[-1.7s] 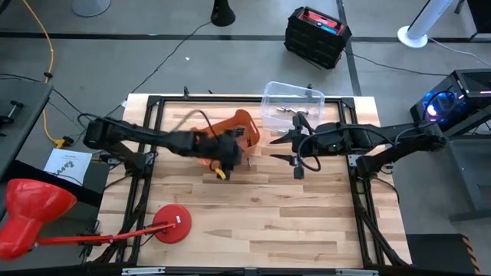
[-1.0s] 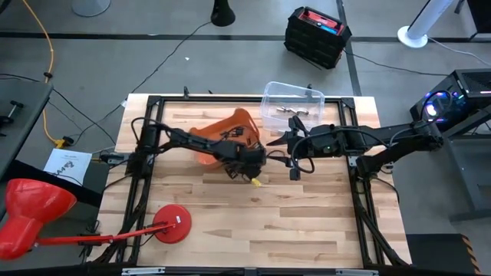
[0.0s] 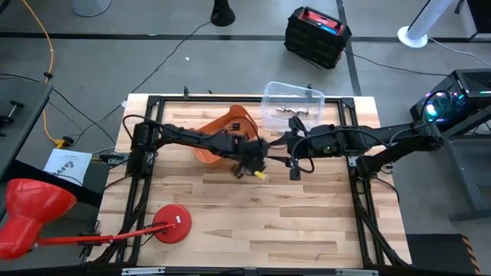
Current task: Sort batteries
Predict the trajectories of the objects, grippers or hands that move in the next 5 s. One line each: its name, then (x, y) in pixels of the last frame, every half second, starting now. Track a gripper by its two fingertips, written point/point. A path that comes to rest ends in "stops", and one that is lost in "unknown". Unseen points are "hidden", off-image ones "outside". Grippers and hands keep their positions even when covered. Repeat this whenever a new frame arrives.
orange plastic bin: (225, 136) (222, 134) (219, 134) (216, 134) (213, 134) (214, 134) (207, 137) (205, 141) (204, 145) (205, 147) (208, 148)
clear plastic bin: (292, 107) (292, 107) (290, 110) (284, 116) (279, 121) stops
robot's left gripper: (258, 163)/(257, 163) (279, 110)/(279, 110) (279, 110)/(279, 110) (262, 129)/(262, 129) (247, 117)/(247, 117) (210, 133)/(210, 133) (190, 156)/(190, 156) (218, 168)/(218, 168) (204, 143)/(204, 143) (220, 158)/(220, 158) (232, 146)/(232, 146)
robot's right gripper: (267, 156)/(268, 146) (266, 155)/(266, 144) (267, 155)/(267, 144) (269, 149)/(270, 139) (271, 141)/(273, 131) (270, 141)/(272, 131) (258, 148)/(259, 139) (260, 145)/(262, 136) (266, 147)/(267, 138) stops

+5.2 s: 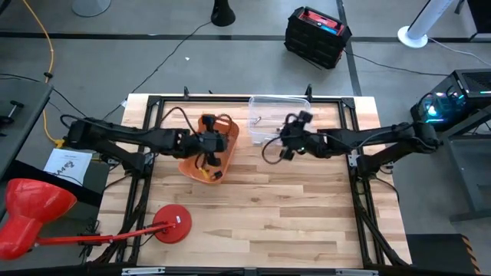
robot's left gripper: (228, 135)/(228, 135) (217, 125)/(217, 125) (202, 131)/(202, 131) (203, 138)/(203, 138) (204, 138)/(204, 138) (206, 141)/(206, 141) (217, 144)/(217, 144) (213, 189)/(213, 189) (220, 182)/(220, 182) (233, 163)/(233, 163) (207, 163)/(207, 163)
robot's right gripper: (278, 134)/(282, 125) (296, 125)/(296, 125) (297, 132)/(297, 132) (294, 142)/(294, 142) (293, 145)/(293, 145) (284, 168)/(284, 168) (297, 155)/(297, 155) (295, 158)/(295, 158) (295, 158)/(295, 158) (294, 159)/(294, 159) (292, 163)/(292, 163)

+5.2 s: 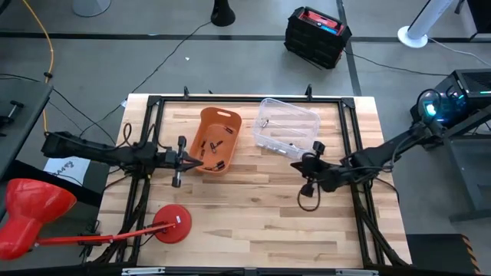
robot's left gripper: (204, 164)/(204, 164) (203, 163)/(203, 163) (203, 159)/(203, 159) (203, 159)/(203, 159) (187, 149)/(187, 149) (193, 153)/(193, 153) stops
robot's right gripper: (291, 165)/(291, 165) (296, 166)/(296, 166) (292, 157)/(292, 157) (295, 161)/(295, 161) (295, 160)/(295, 160) (309, 151)/(309, 151) (311, 142)/(311, 142) stops

